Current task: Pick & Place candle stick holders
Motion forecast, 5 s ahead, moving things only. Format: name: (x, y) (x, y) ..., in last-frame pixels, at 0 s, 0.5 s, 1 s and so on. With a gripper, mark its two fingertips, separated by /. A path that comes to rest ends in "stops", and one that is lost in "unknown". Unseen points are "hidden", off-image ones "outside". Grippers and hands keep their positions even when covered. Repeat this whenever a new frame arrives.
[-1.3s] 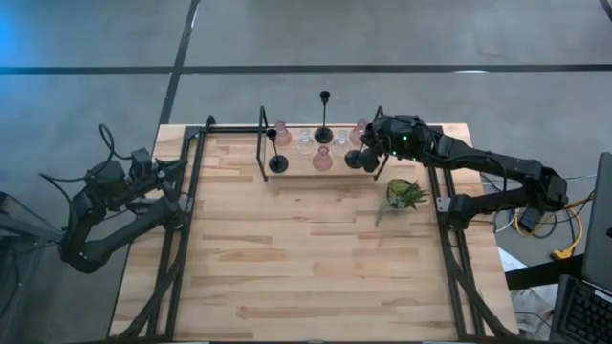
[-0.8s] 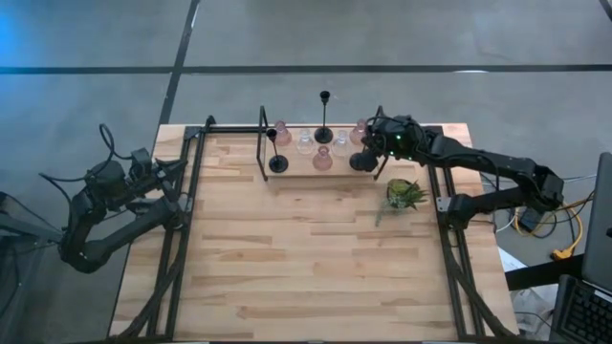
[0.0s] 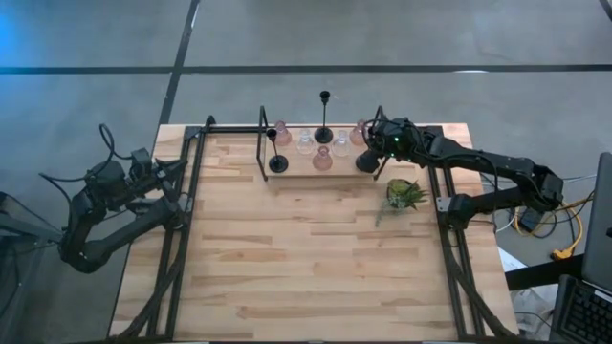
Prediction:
robot's right gripper: (365, 139)/(366, 139) (365, 139)/(365, 139) (362, 140)/(362, 139) (362, 143)/(364, 142) (363, 145)/(368, 140) (377, 150)/(382, 144) (395, 152)/(396, 148) (408, 171)/(408, 171) (395, 180)/(395, 180) (386, 187)/(386, 187) (385, 187)/(385, 187)

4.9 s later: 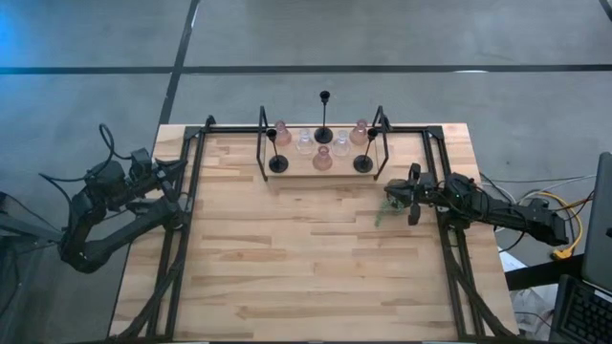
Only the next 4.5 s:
robot's left gripper: (189, 160)/(189, 160) (188, 158)/(189, 159) (207, 168)/(207, 170) (233, 192)/(233, 193) (240, 201)/(240, 202) stops

